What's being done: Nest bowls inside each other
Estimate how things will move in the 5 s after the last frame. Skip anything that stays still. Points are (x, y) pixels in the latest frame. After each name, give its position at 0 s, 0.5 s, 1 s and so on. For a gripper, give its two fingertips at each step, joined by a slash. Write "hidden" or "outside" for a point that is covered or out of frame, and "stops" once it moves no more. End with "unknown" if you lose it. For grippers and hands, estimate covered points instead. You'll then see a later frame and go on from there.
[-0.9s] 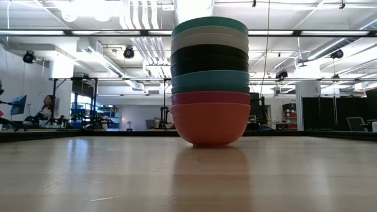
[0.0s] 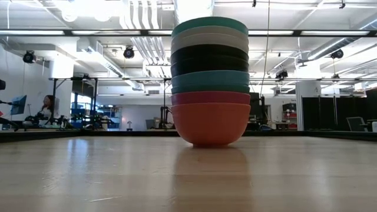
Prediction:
robot's left gripper: outside outside (96, 0)/(96, 0) (101, 20)/(101, 20) (97, 13)/(97, 13) (93, 20)/(93, 20) (94, 42)/(94, 42) (95, 53)/(95, 53) (95, 58)/(95, 58) stops
robot's right gripper: outside outside outside (305, 0)/(305, 0) (307, 8)/(307, 8) (302, 15)/(302, 15) (296, 29)/(296, 29) (299, 61)/(299, 61) (298, 67)/(298, 67) stops

